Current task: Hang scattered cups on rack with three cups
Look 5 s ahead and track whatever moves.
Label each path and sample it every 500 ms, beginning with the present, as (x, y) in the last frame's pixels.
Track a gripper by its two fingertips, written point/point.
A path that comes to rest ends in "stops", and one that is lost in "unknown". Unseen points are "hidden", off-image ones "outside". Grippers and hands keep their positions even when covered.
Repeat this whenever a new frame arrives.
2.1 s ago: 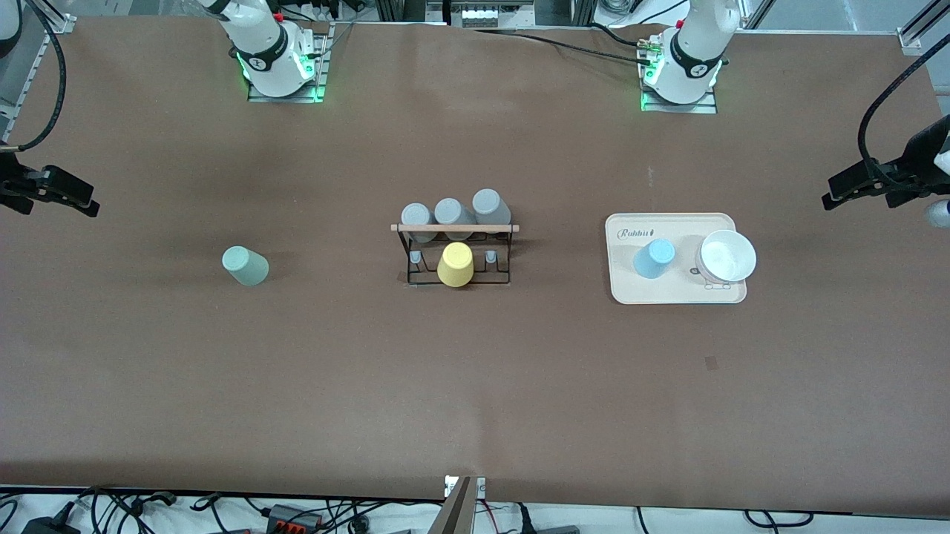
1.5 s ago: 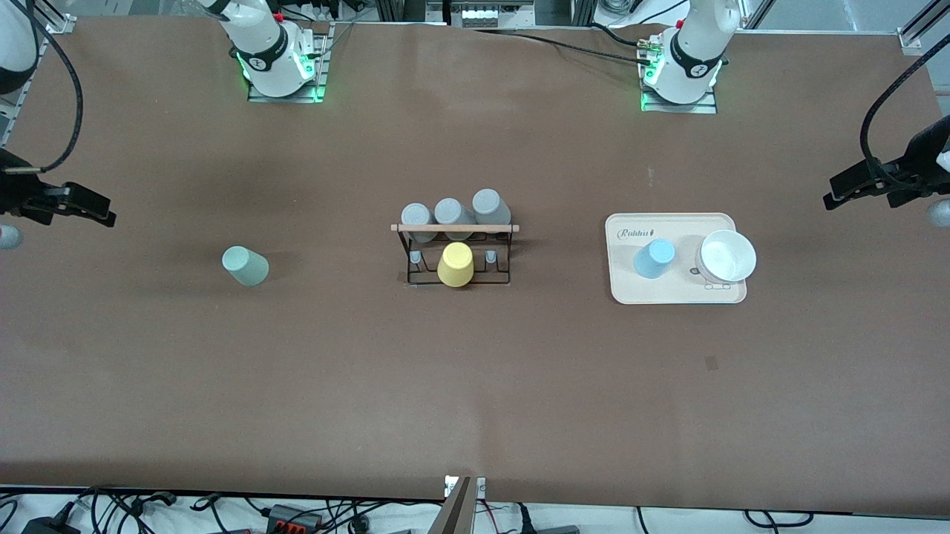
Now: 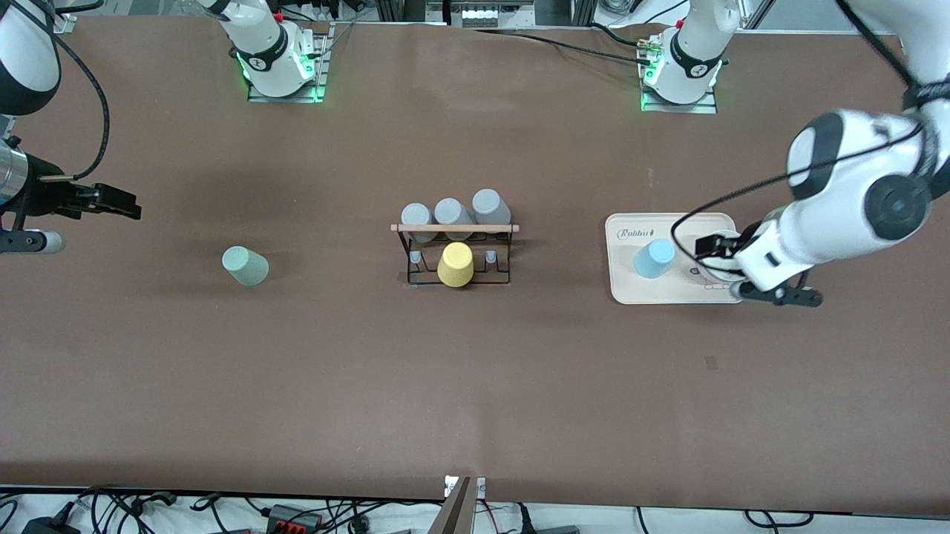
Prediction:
light blue cup: (655, 258) (655, 258) (655, 258) (655, 258) (655, 258) (655, 258) (654, 261) (657, 272) (629, 280) (567, 269) (530, 261)
robot's left gripper: (704, 249)/(751, 255) (666, 273)/(707, 276) (641, 260)/(681, 258) (644, 247)/(684, 245) (640, 246)/(679, 244) (641, 250)/(678, 248) (645, 251)/(672, 250) (649, 263)/(677, 261) (636, 271)/(668, 272) (553, 249)/(586, 254) (505, 234)/(537, 234)
robot's right gripper: (83, 214)/(137, 214) (101, 207)/(154, 205) (107, 204)/(159, 203) stops

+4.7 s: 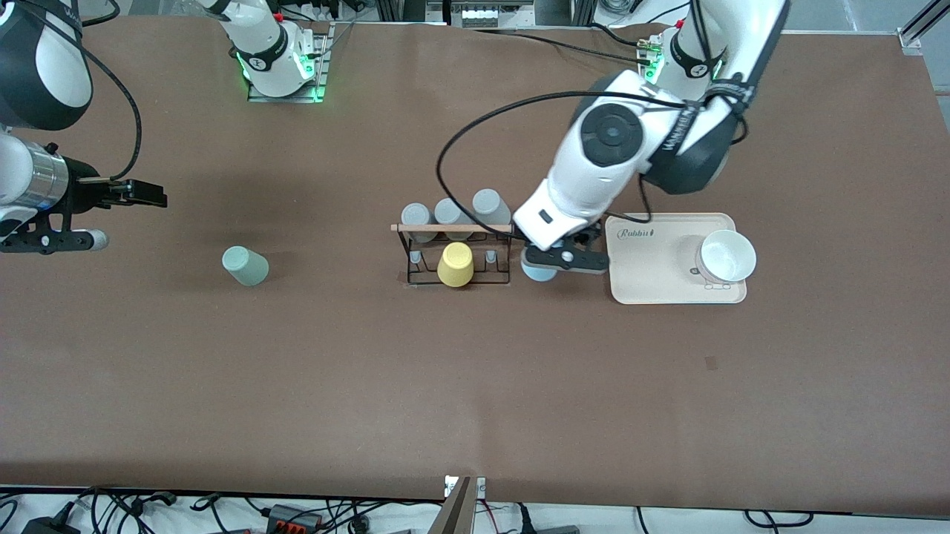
light blue cup: (540, 261) (523, 261) (508, 261) (497, 260) stops
robot's left gripper: (528, 240)/(561, 243) (507, 239)/(539, 237) (498, 245)/(530, 240) (483, 241)/(515, 237) (483, 241)/(514, 237) (481, 242)/(512, 238) (479, 246)/(509, 242) (478, 250)/(508, 246) (478, 252)/(510, 247) (469, 247)/(514, 242) (497, 235)/(547, 229)
robot's right gripper: (112, 203)/(163, 202) (112, 203)/(163, 201) (113, 201)/(164, 199) (114, 200)/(165, 199) (114, 201)/(165, 199) (114, 202)/(164, 200) (113, 202)/(164, 201) (115, 212)/(165, 211) (136, 230)/(184, 229) (135, 220)/(183, 219) (112, 200)/(163, 199)

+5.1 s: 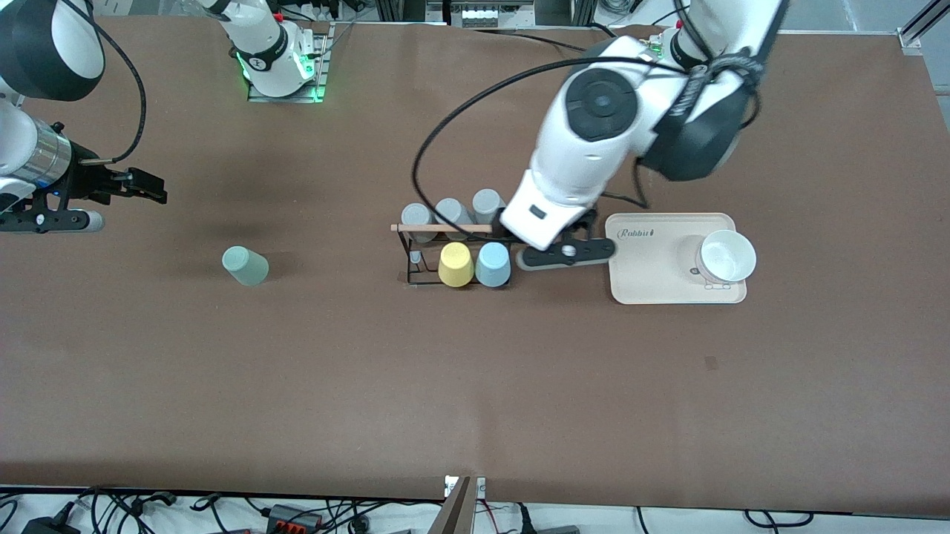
mint green cup: (245, 266) (245, 266) (245, 266) (245, 266) (245, 266) (245, 266) (245, 266) (245, 266) (246, 267) (241, 266) (297, 261)
robot's left gripper: (507, 237)/(558, 231) (621, 263)/(678, 261) (709, 274)/(767, 270) (838, 251)/(904, 248) (827, 229)/(888, 227) (822, 206)/(884, 204) (812, 198)/(872, 196) (808, 202)/(868, 201) (806, 202)/(866, 201) (811, 199)/(871, 198) (812, 195)/(873, 192)
robot's right gripper: (111, 200)/(163, 199) (133, 229)/(181, 228) (163, 260)/(208, 258) (181, 274)/(225, 270) (193, 280)/(236, 276) (211, 277)/(252, 273) (219, 271)/(258, 267) (224, 265)/(262, 261) (231, 265)/(258, 262) (219, 266)/(248, 264) (272, 249)/(304, 254)

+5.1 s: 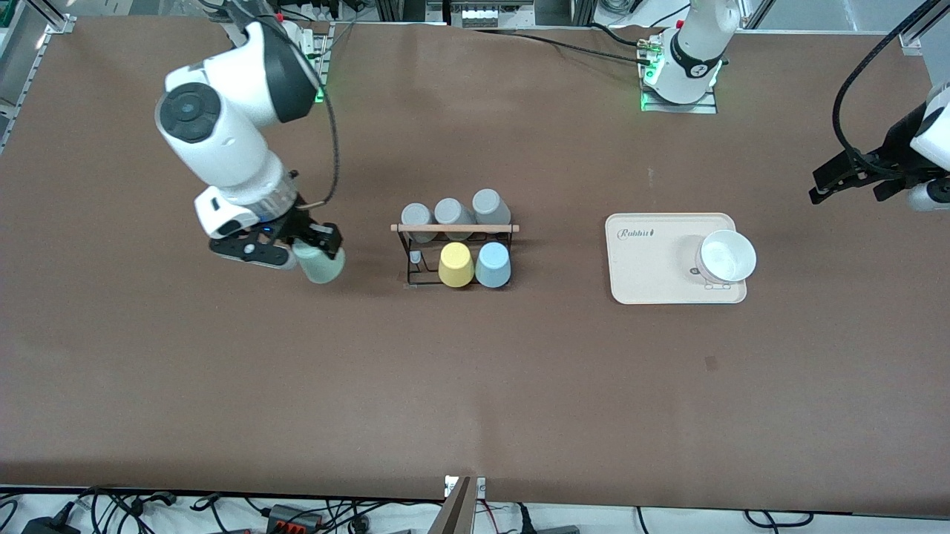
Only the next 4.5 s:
mint green cup: (318, 260) (392, 264) (408, 260) (411, 261) stops
robot's right gripper: (299, 249)/(331, 255) (375, 252)/(405, 260) (391, 247)/(421, 255) (401, 251)/(430, 259) (399, 252)/(428, 259) (390, 250)/(431, 261) (327, 257)/(372, 268) (106, 225)/(160, 236) (30, 174)/(85, 190) (51, 187)/(108, 198)

